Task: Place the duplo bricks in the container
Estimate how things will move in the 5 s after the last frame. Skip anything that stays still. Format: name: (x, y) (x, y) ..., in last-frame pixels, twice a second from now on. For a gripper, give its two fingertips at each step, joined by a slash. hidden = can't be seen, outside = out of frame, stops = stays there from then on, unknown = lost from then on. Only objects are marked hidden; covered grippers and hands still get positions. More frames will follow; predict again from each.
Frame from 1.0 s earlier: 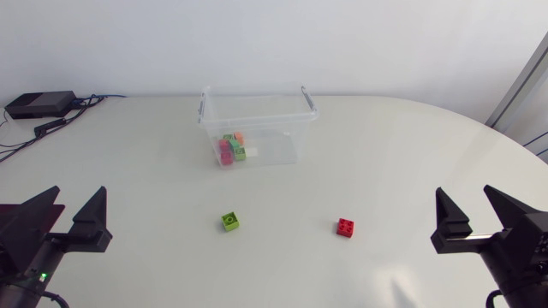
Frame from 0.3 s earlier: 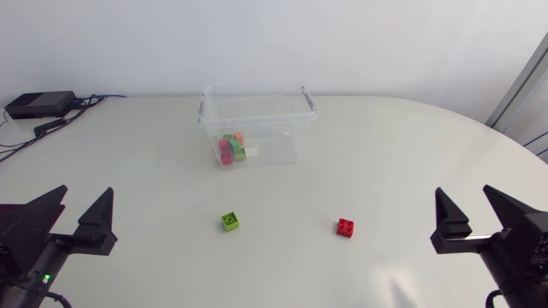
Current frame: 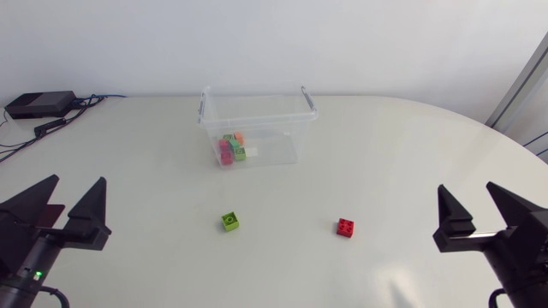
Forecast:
lime green duplo brick: (230, 222) (230, 222) (230, 222) (230, 222) (230, 222) (225, 198) (216, 153) (210, 115) (227, 120) (261, 150) (264, 151)
red duplo brick: (345, 228) (345, 228) (345, 228) (345, 228) (345, 228) (342, 223) (337, 214) (329, 198) (307, 134) (294, 77) (281, 93)
robot's left gripper: (62, 178)/(112, 182) (101, 122)/(147, 129) (194, 185)/(213, 211) (216, 211)/(224, 243) (225, 217)/(231, 247) (233, 222)/(235, 237) (225, 195)/(228, 208) (210, 110)/(218, 118) (206, 90)/(227, 103) (165, 61)/(201, 78) (116, 89)/(159, 110)
robot's right gripper: (433, 189)/(483, 187) (421, 139)/(468, 136) (368, 190)/(393, 193) (350, 222)/(367, 202) (348, 238)/(359, 212) (343, 246)/(352, 221) (345, 246)/(348, 236) (327, 209)/(331, 198) (305, 148)/(311, 138) (291, 87)/(300, 80) (278, 97)/(297, 84)

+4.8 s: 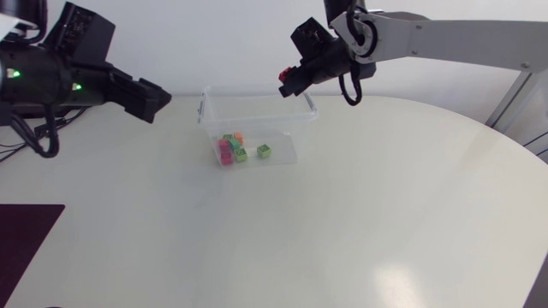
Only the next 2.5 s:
red duplo brick: (286, 76) (270, 126) (266, 136) stops
robot's left gripper: (135, 85)/(175, 105) (77, 108)/(124, 128) (28, 140)/(87, 158) (24, 166)/(84, 181) (41, 175)/(97, 184) (67, 189)/(115, 192)
robot's right gripper: (283, 89)/(294, 81) (302, 71)/(333, 53) (400, 68)/(451, 52) (485, 116)/outside (463, 165)/(522, 162) (432, 190)/(482, 189)

